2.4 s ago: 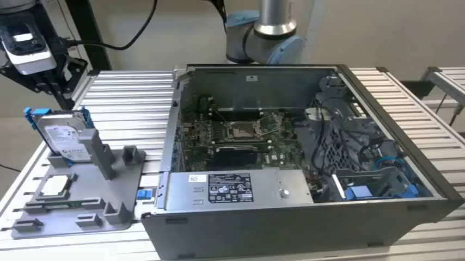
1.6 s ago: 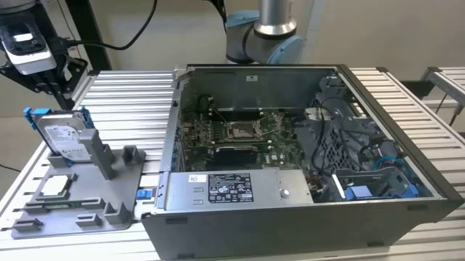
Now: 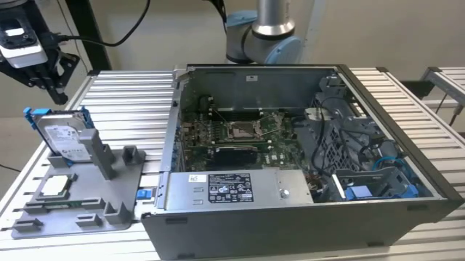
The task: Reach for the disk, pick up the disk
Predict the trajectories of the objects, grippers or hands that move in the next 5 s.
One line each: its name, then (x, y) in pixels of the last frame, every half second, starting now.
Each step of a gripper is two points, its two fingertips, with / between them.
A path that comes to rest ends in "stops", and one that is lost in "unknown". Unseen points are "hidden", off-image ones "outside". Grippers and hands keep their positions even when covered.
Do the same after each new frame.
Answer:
gripper: (62, 105)/(62, 105) (51, 105)/(51, 105) (41, 105)/(41, 105) (37, 106)/(37, 106) stops

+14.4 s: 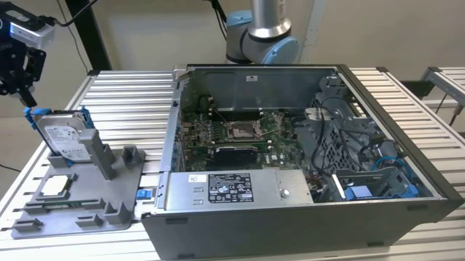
gripper: (32, 108)/(32, 108) (32, 108)/(32, 108) (32, 109)/(32, 109) (33, 109)/(33, 109) (34, 110)/(34, 110) (36, 110)/(36, 110) (37, 109)/(37, 109) (38, 109)/(38, 109) (48, 91)/(17, 118) stops

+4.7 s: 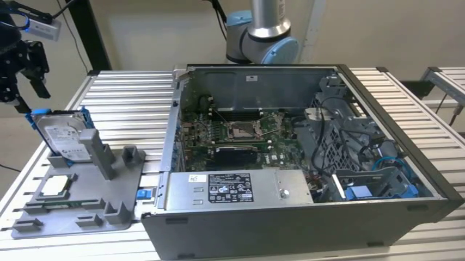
gripper: (48, 91)/(17, 118) (49, 92)/(18, 118) (51, 95)/(21, 121) (53, 98)/(25, 125) (54, 101)/(28, 128) (56, 105)/(31, 132) (57, 108)/(34, 135) (59, 111)/(37, 138) (61, 114)/(40, 142) (62, 117)/(43, 145) (63, 120)/(44, 147)

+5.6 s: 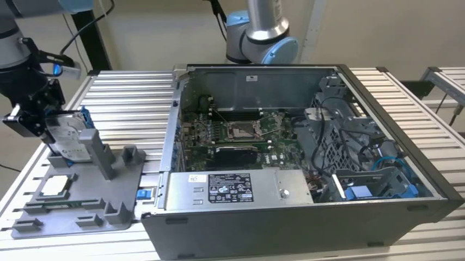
gripper: (64, 120)/(46, 148) (65, 121)/(47, 149) (66, 122)/(48, 150) (64, 128)/(52, 147) (61, 140)/(61, 140) stops

